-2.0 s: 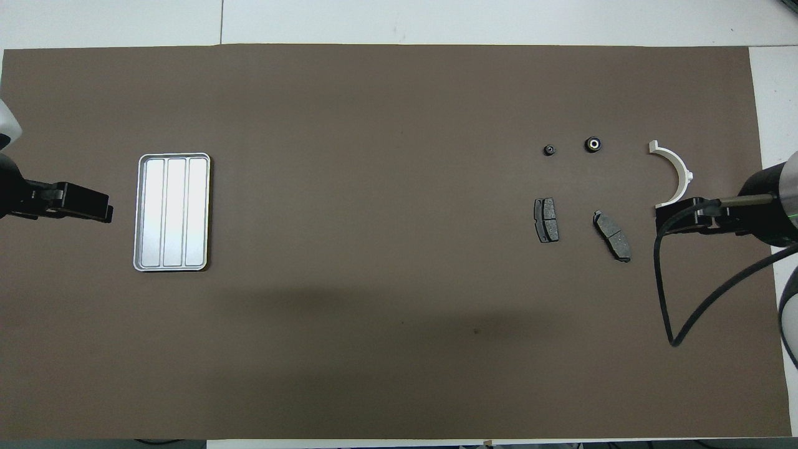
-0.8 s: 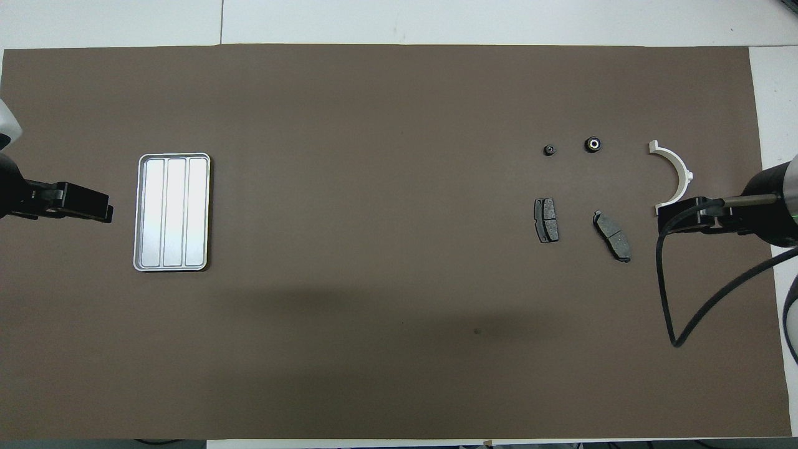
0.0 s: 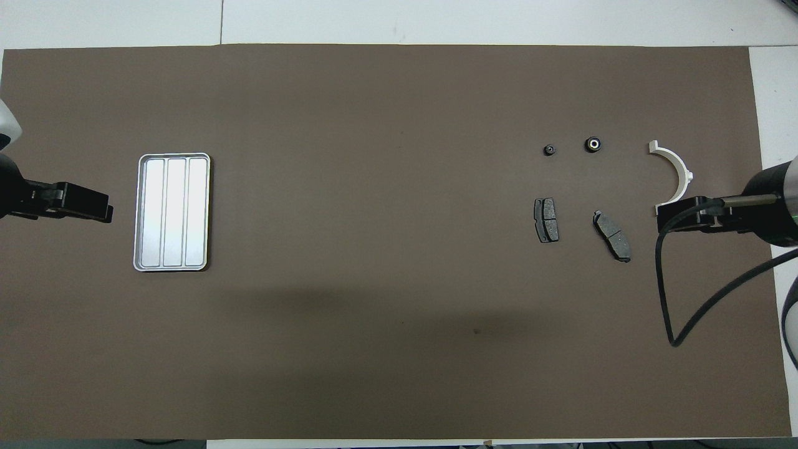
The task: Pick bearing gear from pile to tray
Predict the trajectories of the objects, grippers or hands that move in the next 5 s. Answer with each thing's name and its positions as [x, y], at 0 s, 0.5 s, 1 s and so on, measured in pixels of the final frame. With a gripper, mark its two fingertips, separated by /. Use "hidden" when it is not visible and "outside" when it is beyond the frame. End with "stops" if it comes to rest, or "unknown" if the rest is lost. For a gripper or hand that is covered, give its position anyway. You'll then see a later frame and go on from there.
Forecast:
robot's left gripper: [103, 213]/[33, 211] [103, 213]/[33, 211] [103, 213]/[33, 211] [103, 213]/[33, 211] [103, 213]/[33, 211] [87, 212]/[16, 212] [92, 210]/[21, 211] [89, 198]/[19, 204] [88, 193]/[18, 198] [76, 184]/[6, 190] [70, 185]/[0, 192]
robot's right gripper: [721, 209]/[650, 210] [635, 173]/[583, 168] [585, 167]/[540, 159] [573, 161]/[532, 150] [576, 157]/[535, 144] [568, 157]/[536, 144] [561, 151]/[546, 145] [559, 150]/[549, 146] [568, 150]/[558, 146] [544, 155]/[531, 151] [429, 187]/[420, 178]

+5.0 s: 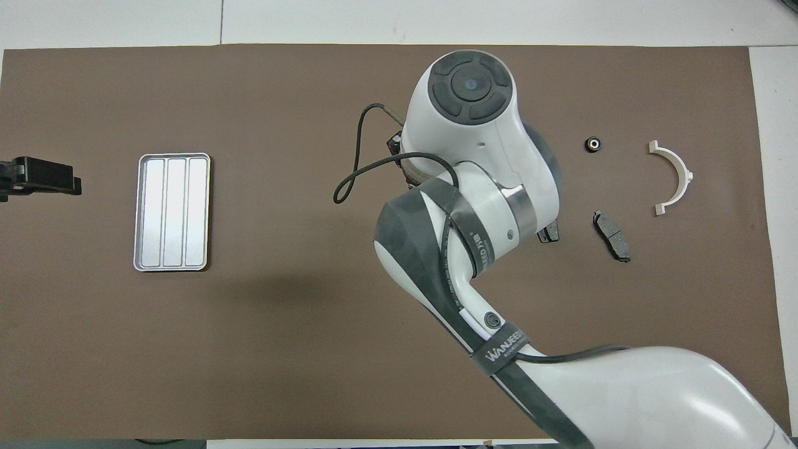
robot's left gripper: [71, 185]/[0, 192] [71, 186]/[1, 193] [72, 181]/[1, 187] [80, 188]/[11, 195] [113, 201]/[46, 206] [229, 202]/[170, 208] [336, 208]/[289, 213] [364, 208]/[321, 214] [371, 212]/[328, 218] [372, 215]/[332, 221] [358, 215]/[345, 217]
robot's right gripper: [425, 188]/[416, 179] [379, 218]/[372, 209] [367, 224]/[361, 215] [368, 228]/[359, 214] [403, 219]/[377, 184] [521, 158]/[479, 133] [621, 142]/[576, 126] [621, 157]/[580, 141] [618, 155]/[579, 139] [612, 155]/[579, 142] [603, 149]/[589, 144]

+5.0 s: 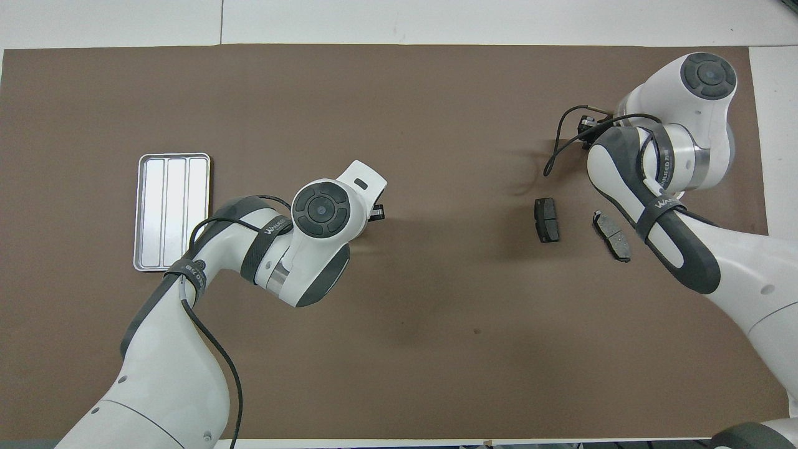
small black bearing gear: hidden [268, 185] [108, 187] [139, 209] [163, 226] [175, 233] [175, 233] hidden hidden [175, 233] [175, 233]
robot's left gripper: [357, 215]/[345, 217] [293, 182]/[283, 184] [105, 175]/[93, 175] [145, 201]/[134, 200] [167, 219]/[157, 219] [182, 223]/[162, 222] [199, 172]/[148, 178] [295, 178]/[249, 192] [367, 199]/[326, 214] [384, 203]/[344, 218] [391, 210]/[353, 224]
robot's right gripper: [603, 149]/[589, 144] [605, 153]/[589, 148] [539, 161]/[521, 154] [426, 196]/[414, 183] [374, 222]/[365, 209] [376, 220]/[367, 207] [392, 223]/[371, 192] [456, 177]/[427, 141] [542, 142]/[498, 119] [602, 130]/[553, 121] [619, 124]/[568, 121]

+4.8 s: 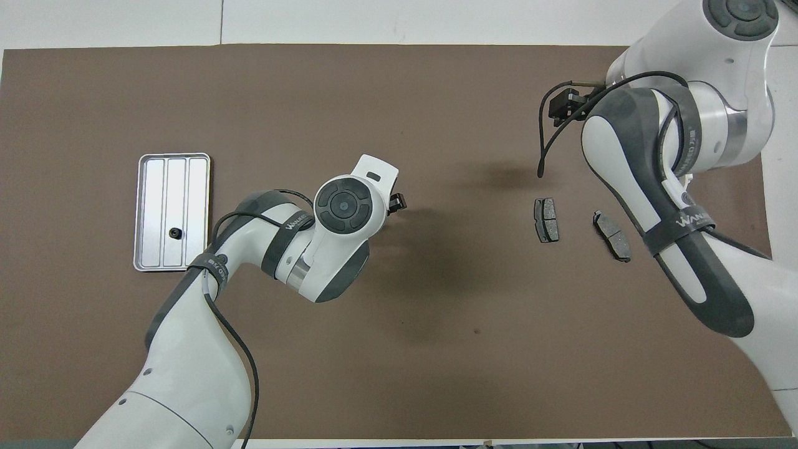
robot's left gripper: [388, 206]/[348, 221] [386, 208]/[360, 218] [364, 190]/[348, 196] [202, 152]/[181, 154] [132, 170]/[113, 170] [161, 187]/[143, 186] [174, 198]/[157, 197] [178, 203]/[162, 202] [178, 202]/[162, 201] [180, 203]/[163, 202] [149, 172]/[98, 171]
robot's right gripper: [610, 127]/[560, 121] [633, 116]/[581, 119] [685, 161]/[623, 165] [737, 204]/[664, 208] [742, 214]/[667, 218] [732, 218]/[659, 223] stops

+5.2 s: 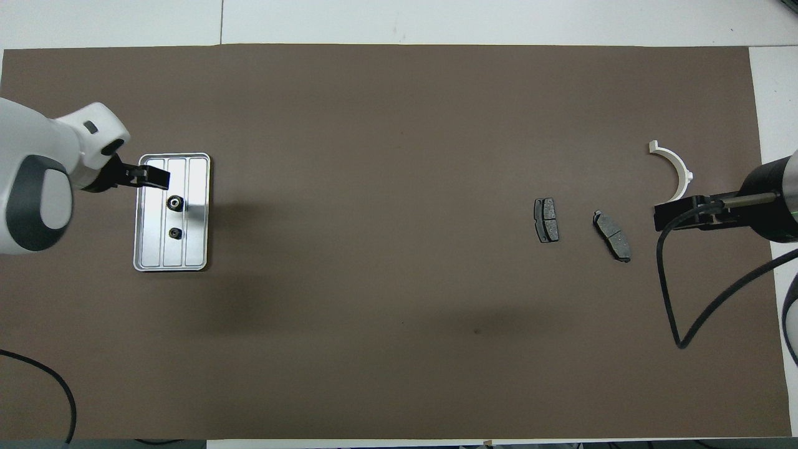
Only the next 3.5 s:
robot's left gripper: [104, 147]/[46, 147] [37, 109]/outside [79, 181]/[8, 189] [109, 200]/[39, 204] [113, 196]/[44, 200] [112, 195]/[43, 199] [109, 198]/[40, 202] [98, 199]/[28, 204]

